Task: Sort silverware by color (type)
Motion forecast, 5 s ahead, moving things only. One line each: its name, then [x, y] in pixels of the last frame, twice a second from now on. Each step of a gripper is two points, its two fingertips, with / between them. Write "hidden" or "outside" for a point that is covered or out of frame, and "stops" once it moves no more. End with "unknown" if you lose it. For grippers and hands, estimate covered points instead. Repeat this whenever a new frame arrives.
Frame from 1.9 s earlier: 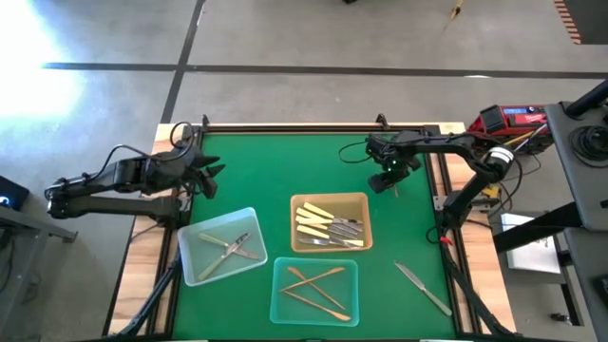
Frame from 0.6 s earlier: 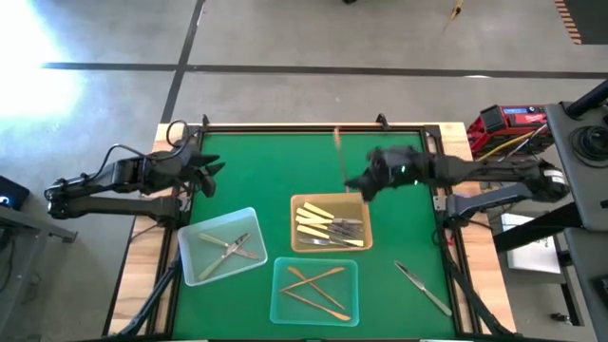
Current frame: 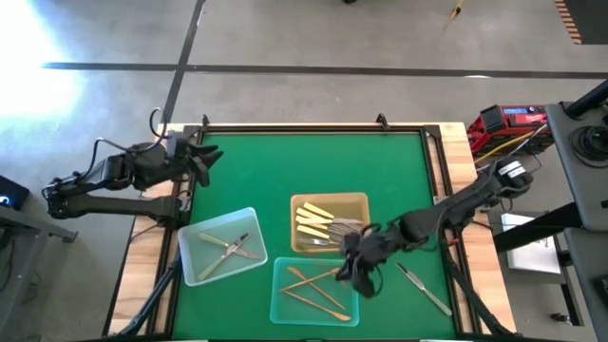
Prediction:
wooden knife: [343, 275] [331, 276] [318, 278] [315, 285] [312, 292] stops
robot's left gripper: [219, 147]/[223, 151] [212, 140]/[216, 144] [208, 151]/[211, 156] [197, 151]/[200, 156] stops
robot's right gripper: [337, 276]/[337, 276] [337, 294]/[337, 293] [336, 295]/[337, 289] [395, 297]/[398, 289] [436, 306]/[441, 299] [445, 311]/[449, 303] [445, 316]/[448, 308] [448, 315]/[451, 307] [451, 318]/[453, 312] [445, 317]/[447, 311] [440, 315]/[441, 310]

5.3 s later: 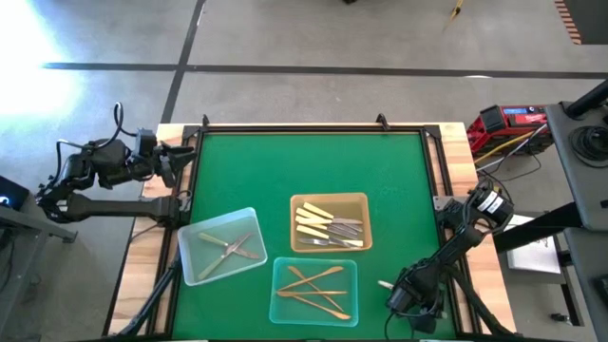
green-handled knife: [414, 295] [407, 297] [383, 272] [353, 244] [333, 204] [300, 210] [295, 205] [293, 202] [292, 201] [291, 199] [278, 195]
robot's left gripper: [196, 149]/[199, 153] [196, 149]/[199, 153] [196, 149]/[199, 153] [198, 151]/[201, 155] [232, 183]/[228, 190] [265, 194]/[262, 199] [273, 208]/[271, 213] [284, 212]/[283, 219] [291, 212]/[291, 219] [292, 213]/[292, 216] [287, 210]/[287, 211]
robot's right gripper: [438, 315]/[439, 312] [428, 320]/[429, 317] [394, 300]/[395, 297] [352, 270]/[353, 267] [315, 232]/[315, 229] [289, 237]/[290, 234] [284, 227]/[286, 224] [281, 225]/[283, 222] [280, 224]/[282, 221] [281, 226]/[282, 223] [280, 236]/[285, 226]

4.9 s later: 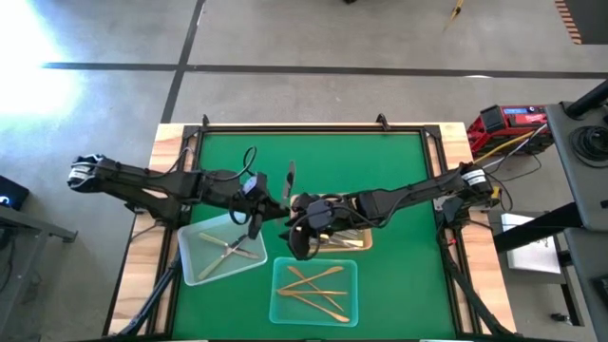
green-handled knife: [287, 193] [240, 204] [221, 237] [230, 256] [233, 260] stops
robot's left gripper: [290, 211]/[290, 212] [236, 222]/[236, 222] [204, 249]/[205, 251] [218, 234]/[220, 240] [210, 207]/[211, 213] [205, 176]/[206, 182] [197, 161]/[198, 167] [187, 145]/[189, 150] [179, 136]/[180, 142] [187, 150]/[189, 157] [212, 177]/[213, 184]
robot's right gripper: [279, 233]/[284, 224] [299, 245]/[306, 234] [304, 245]/[310, 233] [314, 242]/[317, 228] [352, 229]/[356, 216] [363, 211]/[363, 200] [372, 195]/[374, 188] [375, 178]/[379, 173] [379, 171]/[383, 168] stops

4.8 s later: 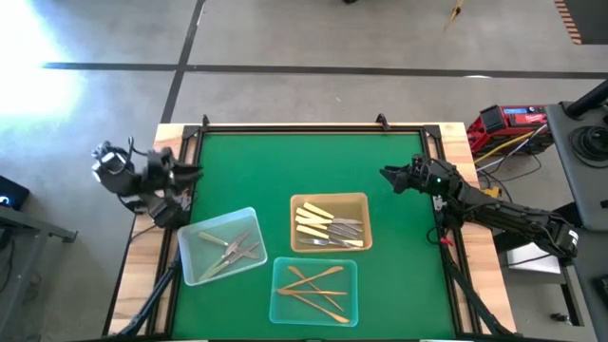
robot's left gripper: [202, 167]/[203, 173] [222, 178]/[224, 185] [228, 168]/[231, 175] [221, 157]/[225, 163] stops

